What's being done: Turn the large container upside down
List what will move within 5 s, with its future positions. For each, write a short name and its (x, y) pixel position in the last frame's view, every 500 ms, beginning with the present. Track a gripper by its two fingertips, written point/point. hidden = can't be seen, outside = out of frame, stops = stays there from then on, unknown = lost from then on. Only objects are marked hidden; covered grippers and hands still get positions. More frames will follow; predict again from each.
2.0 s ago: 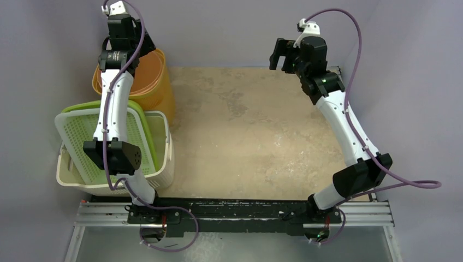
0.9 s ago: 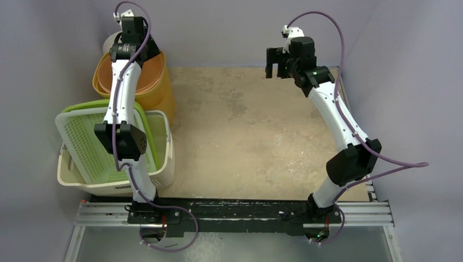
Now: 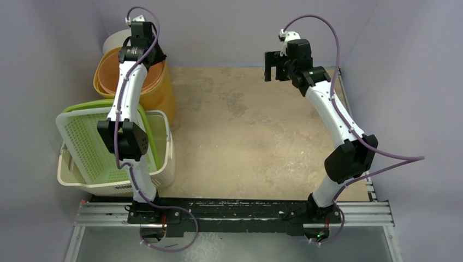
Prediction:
orange round bucket: (137, 83) (134, 82) (108, 59) (107, 27) (182, 11) (254, 63) (295, 88) (309, 87) (300, 89) (285, 89) (278, 94)
robot's left gripper: (157, 59)/(161, 58) (155, 58)/(156, 58) (123, 27)/(125, 26) outside outside (256, 38)/(257, 38) (284, 64)/(285, 64) (285, 66)/(284, 65) (271, 81)/(270, 80) (252, 94)/(250, 91) (246, 106)/(248, 99)
robot's right gripper: (266, 73)/(288, 71) (266, 73)/(288, 71) (266, 74)/(288, 72) (274, 68)/(297, 68) (324, 43)/(347, 52) (338, 34)/(362, 46) (350, 29)/(376, 42) (349, 29)/(375, 41) (344, 32)/(369, 43) (335, 39)/(359, 48) (329, 47)/(352, 56)

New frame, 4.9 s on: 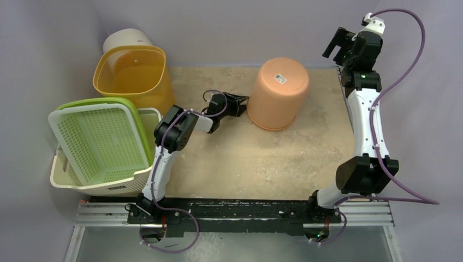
orange round bucket: (278, 94) (276, 98) (286, 99) (308, 96) (312, 96) (316, 93) (322, 82) (327, 75) (331, 70) stops
robot's left gripper: (247, 104)/(248, 97) (242, 106)/(249, 101) (247, 107)/(255, 104) (283, 112)/(289, 110) (253, 91)/(262, 89) (237, 58)/(250, 57) (215, 52)/(230, 52) (195, 57)/(211, 57) (183, 49)/(197, 48) (161, 55)/(174, 52) (154, 60)/(166, 56)
robot's right gripper: (330, 46)/(353, 55) (329, 52)/(352, 61) (327, 55)/(350, 64) (324, 54)/(347, 62) (298, 78)/(321, 83) (290, 105)/(310, 113) (306, 84)/(325, 96) (316, 69)/(334, 80) (315, 74)/(334, 84) (292, 87)/(313, 93) (289, 85)/(309, 91)

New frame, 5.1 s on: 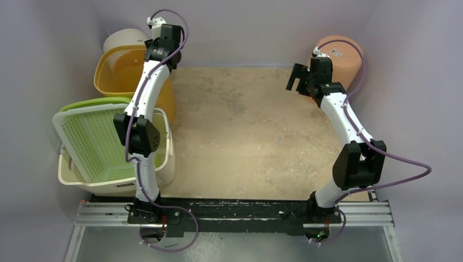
large yellow bin: (137, 85) (140, 84) (156, 82) (175, 81) (177, 81) (207, 85) (265, 91) (297, 92) (310, 111) (298, 106) (287, 103)
robot's left gripper: (156, 61)/(168, 57) (161, 59)/(169, 57) (201, 57)/(202, 57) (203, 61)/(216, 60) (207, 64)/(209, 64) (237, 68)/(238, 68) (263, 63)/(263, 63) (269, 66)/(269, 65) (275, 88)/(274, 87) (252, 93)/(251, 93) (250, 103)/(250, 98)
robot's right gripper: (289, 85)/(309, 91) (290, 86)/(311, 91) (291, 87)/(311, 93) (291, 88)/(312, 94) (292, 87)/(313, 94) (296, 88)/(317, 95) (329, 58)/(351, 69) (336, 34)/(360, 45) (333, 39)/(357, 50) (330, 43)/(353, 53) (324, 46)/(347, 55)

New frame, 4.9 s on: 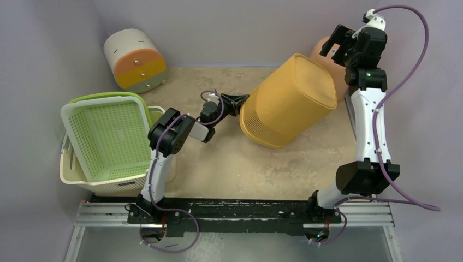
large yellow bin: (288, 101) (279, 116) (282, 117) (300, 117) (328, 112) (338, 112) (338, 113) (343, 113) (362, 116) (359, 116) (358, 117)
robot's left gripper: (250, 101)/(250, 98) (244, 116)/(248, 112) (244, 120)/(250, 119) (259, 132)/(265, 132) (293, 126)/(298, 124) (294, 130)/(299, 128) (247, 81)/(258, 82) (187, 91)/(202, 91) (166, 95)/(184, 93) (141, 113)/(155, 108) (133, 121)/(145, 115)
robot's right gripper: (325, 45)/(347, 54) (322, 48)/(345, 57) (321, 48)/(344, 57) (321, 48)/(344, 56) (324, 45)/(347, 54) (317, 51)/(339, 58) (280, 68)/(301, 71) (281, 94)/(302, 98) (307, 96)/(328, 102) (284, 94)/(304, 97) (282, 95)/(303, 98)

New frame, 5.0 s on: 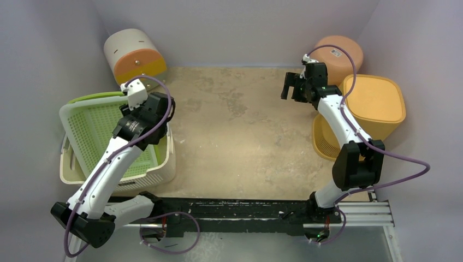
white perforated basket: (109, 140) (109, 140) (109, 135) (129, 110) (147, 85) (188, 52) (226, 58) (268, 94) (271, 119) (264, 133) (265, 135)
green plastic tub: (114, 136) (114, 136) (116, 135) (126, 120) (132, 128) (133, 130) (133, 130) (133, 130) (133, 130) (129, 130) (126, 130)
cream laundry basket: (118, 152) (118, 152) (118, 152) (127, 143) (128, 141) (128, 141) (128, 141) (128, 141) (128, 141) (125, 141) (124, 142)
robot's left gripper: (132, 120)/(144, 115) (137, 119)/(143, 116) (137, 111)/(140, 110) (139, 81)/(142, 80) (144, 59)/(147, 58) (170, 19)/(172, 18) (211, 28)/(211, 27) (253, 61)/(252, 60) (255, 87)/(254, 86) (242, 107)/(241, 105) (253, 102)/(255, 100)
robot's right gripper: (282, 95)/(302, 98) (282, 95)/(302, 98) (282, 95)/(302, 98) (282, 91)/(303, 94) (284, 84)/(304, 87) (302, 54)/(324, 61) (322, 26)/(343, 36) (322, 27)/(343, 37) (323, 31)/(345, 41) (320, 39)/(342, 48) (318, 44)/(339, 54)

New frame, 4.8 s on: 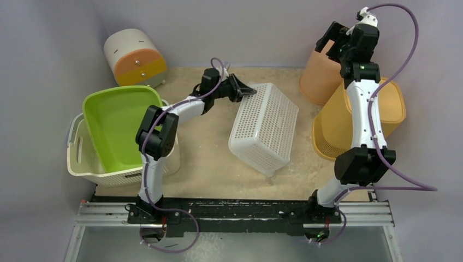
white perforated basket: (264, 129) (268, 150) (271, 157) (285, 160) stops
green plastic tub: (126, 130) (126, 130) (126, 130) (127, 130) (127, 130) (127, 130) (127, 130) (127, 130) (121, 114) (124, 86) (174, 63)
robot's left gripper: (253, 98)/(255, 96) (245, 123)/(249, 121) (247, 129)/(250, 128) (254, 139)/(255, 139) (233, 105)/(244, 107) (159, 86)/(174, 84) (153, 101)/(165, 97) (157, 103)/(158, 102) (145, 79)/(147, 78) (140, 50)/(143, 49) (200, 30)/(202, 30)
robot's right gripper: (319, 42)/(340, 51) (320, 44)/(341, 53) (320, 44)/(341, 54) (319, 47)/(340, 56) (317, 49)/(338, 58) (302, 67)/(322, 74) (300, 67)/(319, 74) (299, 68)/(318, 75) (299, 68)/(318, 75) (300, 63)/(320, 70) (314, 31)/(334, 40)

